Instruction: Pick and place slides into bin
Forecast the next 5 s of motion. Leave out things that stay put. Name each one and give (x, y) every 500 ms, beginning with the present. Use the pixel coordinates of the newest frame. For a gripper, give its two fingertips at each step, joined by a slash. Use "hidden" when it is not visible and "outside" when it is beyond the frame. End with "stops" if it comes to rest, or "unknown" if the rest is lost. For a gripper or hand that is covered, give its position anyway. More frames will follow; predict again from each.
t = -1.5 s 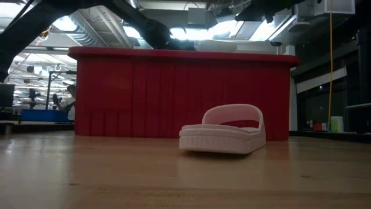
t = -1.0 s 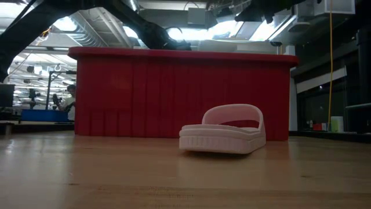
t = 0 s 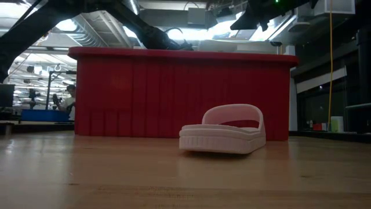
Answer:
left gripper: (172, 80)/(183, 76) (172, 80)/(183, 76) (172, 80)/(183, 76) (172, 80)/(183, 76) (172, 80)/(183, 76) (174, 80)/(185, 77) (177, 75)/(188, 72) (178, 49)/(190, 49) (177, 27)/(190, 30) outside outside
right gripper: (230, 27)/(232, 30) (230, 27)/(232, 30) (230, 27)/(232, 30) (230, 27)/(232, 30) (230, 27)/(232, 30) (230, 27)/(232, 30) (230, 27)/(232, 30) (232, 23)/(234, 26) (230, 17)/(233, 19) (221, 16)/(224, 18) (222, 19)/(225, 21)

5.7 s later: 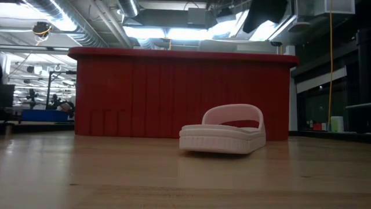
pink slide sandal: (223, 132) (223, 132) (223, 132) (223, 132) (222, 132) (220, 131) (225, 126) (221, 65) (210, 35) (190, 8) (194, 2)
right gripper: (243, 30)/(248, 33) (258, 59)/(264, 62) (255, 77)/(265, 80) (255, 97)/(267, 99) (249, 110)/(257, 112) (238, 116)/(242, 119) (228, 112)/(233, 114) (211, 53)/(215, 56) (202, 21)/(206, 23) outside outside

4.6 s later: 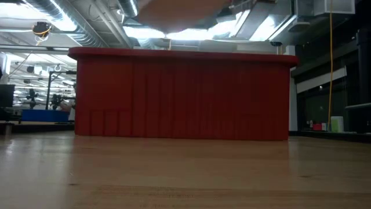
pink slide sandal: (184, 2) (196, 2) (197, 7) (195, 10) (191, 12) (188, 11) (185, 10) (172, 21) (159, 20) hidden hidden
left gripper: outside outside outside outside (178, 4)/(179, 0) (174, 5)/(177, 1) (170, 6)/(173, 3) (165, 14)/(168, 10) (150, 13)/(153, 9) (146, 32)/(150, 29) (143, 51)/(146, 48)

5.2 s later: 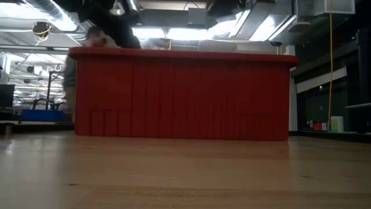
left gripper: (141, 58)/(145, 56) (133, 66)/(137, 64) (129, 71)/(133, 69) (127, 76)/(131, 74) (124, 81)/(129, 79) (124, 83)/(128, 81) (123, 84)/(128, 81) (122, 84)/(131, 81) (121, 86)/(133, 82) (122, 84)/(134, 80) (130, 64)/(141, 61)
right gripper: (207, 14)/(216, 17) (209, 21)/(212, 25) (209, 26)/(212, 29) (210, 27)/(213, 30) (211, 27)/(214, 30) (211, 27)/(214, 30) (211, 27)/(214, 30) (211, 27)/(214, 30) (211, 27)/(214, 29) (209, 26)/(212, 28) (208, 25)/(211, 28)

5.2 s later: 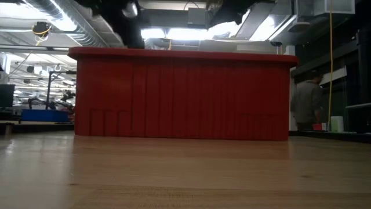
left gripper: (133, 56)/(144, 53) (127, 18)/(135, 16) (110, 11)/(113, 9) (99, 17)/(100, 14) (99, 30)/(100, 26) (102, 36)/(102, 32) stops
right gripper: (208, 24)/(210, 27) (197, 2)/(199, 5) outside outside (243, 9)/(247, 13) (261, 10)/(265, 14) (280, 15)/(284, 18) (292, 20)/(295, 25) (304, 26)/(306, 31) (303, 31)/(305, 37) (300, 28)/(301, 33)

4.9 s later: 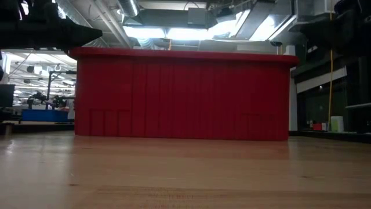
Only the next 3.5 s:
right gripper: (300, 27)/(301, 33) (300, 32)/(301, 37) (300, 33)/(301, 38) (304, 38)/(305, 43) (303, 45)/(305, 51) stops

